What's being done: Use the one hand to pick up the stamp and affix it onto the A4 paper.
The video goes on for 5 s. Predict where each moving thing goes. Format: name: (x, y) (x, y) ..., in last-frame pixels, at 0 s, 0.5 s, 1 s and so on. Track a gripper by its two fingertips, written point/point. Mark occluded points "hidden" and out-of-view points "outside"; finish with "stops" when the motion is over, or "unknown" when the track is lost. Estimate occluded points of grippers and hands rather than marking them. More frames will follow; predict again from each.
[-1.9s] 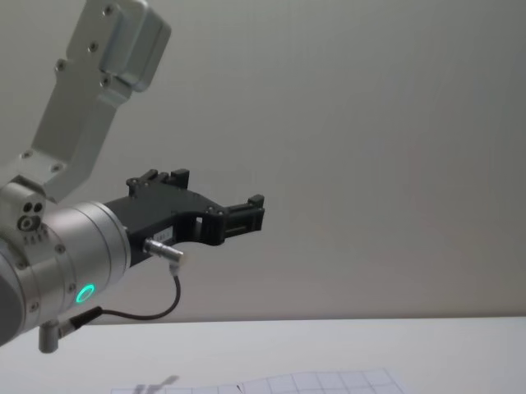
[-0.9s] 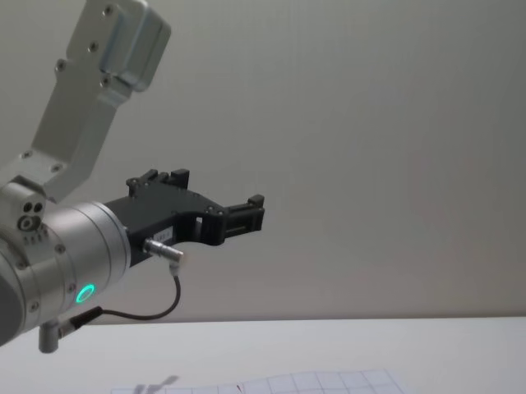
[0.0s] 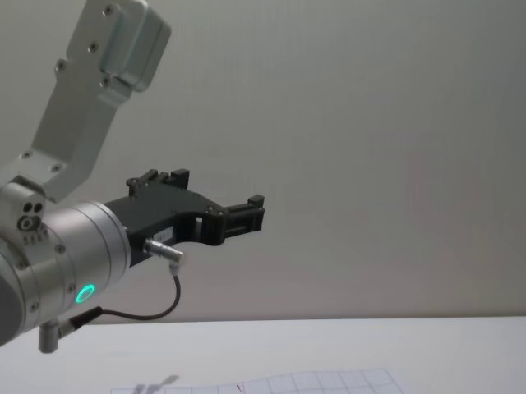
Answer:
wooden stamp: hidden hidden hidden (413, 329) hidden hidden (367, 391) (393, 319) (461, 253) (522, 263) hidden
right gripper: outside outside outside (399, 325)/(427, 316) outside outside (355, 392)/(385, 389) (382, 318)/(409, 314) (454, 251)/(471, 246) (521, 263)/(524, 257) outside

